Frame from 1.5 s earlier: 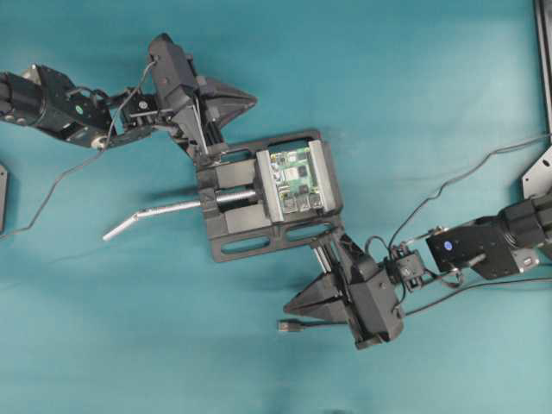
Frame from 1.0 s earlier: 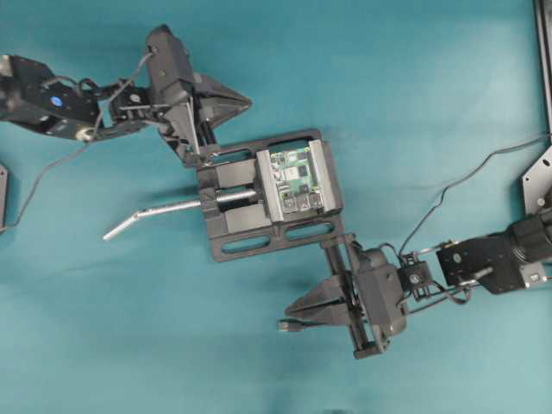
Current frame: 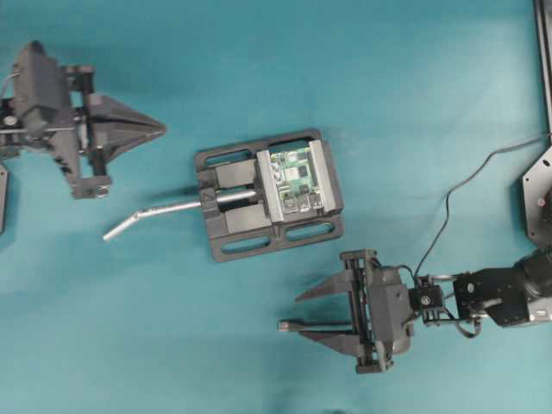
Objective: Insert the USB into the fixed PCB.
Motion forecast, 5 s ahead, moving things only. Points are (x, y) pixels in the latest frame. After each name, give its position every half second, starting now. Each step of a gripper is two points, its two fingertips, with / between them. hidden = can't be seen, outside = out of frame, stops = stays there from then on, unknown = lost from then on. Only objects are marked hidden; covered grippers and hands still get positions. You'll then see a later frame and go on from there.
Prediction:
black USB cable plug: (291, 326) (291, 326) (291, 326) (291, 325) (290, 322) (289, 318) (290, 298) (296, 276) (310, 263) (314, 260) (316, 259)
robot's left gripper: (163, 129)/(164, 135) (105, 133)/(106, 140) (58, 143)/(59, 150) (58, 144)/(58, 151) (59, 149)/(59, 156) stops
robot's right gripper: (301, 339)/(298, 296) (295, 346)/(293, 305) (296, 343)/(296, 303) (298, 337)/(297, 312) (300, 332)/(299, 316) (298, 328)/(298, 312) (291, 307)/(295, 292) (301, 283)/(310, 271) (305, 271)/(318, 263) (310, 271)/(324, 266) (312, 267)/(326, 263)

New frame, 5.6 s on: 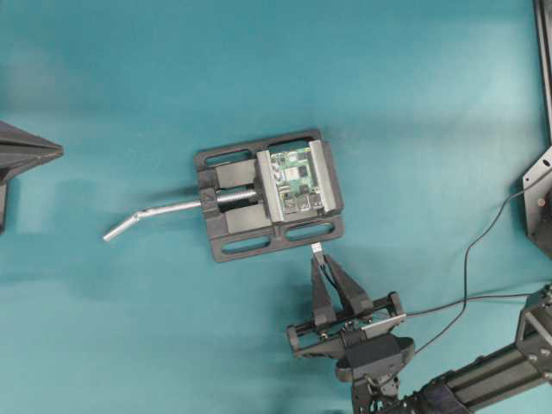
black USB cable plug: (318, 254) (323, 247) (321, 240) (321, 231) (320, 222) (319, 220) (320, 218) stops
robot's right gripper: (315, 262)/(329, 258) (318, 254)/(333, 251) (317, 249)/(332, 246) (317, 235)/(332, 232) (315, 229)/(330, 227) (314, 227)/(329, 225) (317, 222)/(333, 219) (317, 221)/(332, 218) stops

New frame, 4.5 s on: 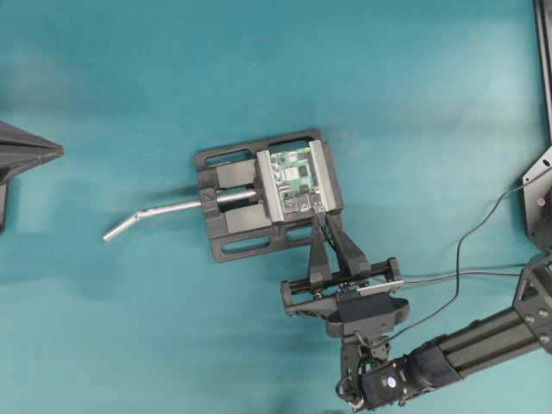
robot's right gripper: (316, 219)/(331, 217) (315, 218)/(330, 215) (314, 213)/(329, 210) (308, 214)/(324, 211) (308, 211)/(323, 207) (306, 212)/(321, 208) (310, 217)/(324, 213) (306, 226)/(330, 218) (308, 226)/(337, 216) (321, 236)/(357, 216) (337, 243)/(365, 218)

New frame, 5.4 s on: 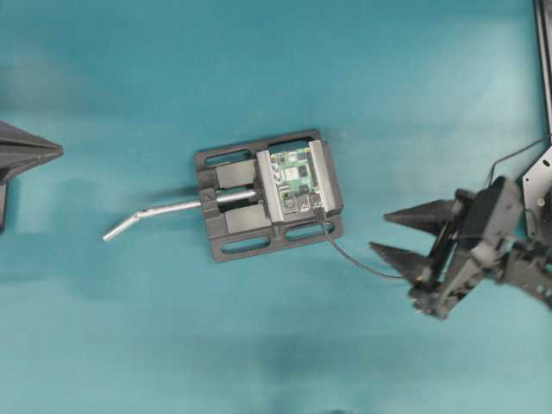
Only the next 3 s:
robot's right gripper: (370, 245)/(390, 213) (411, 214)/(420, 180) (442, 182)/(445, 147) (471, 205)/(466, 165) (481, 223)/(472, 182) stops

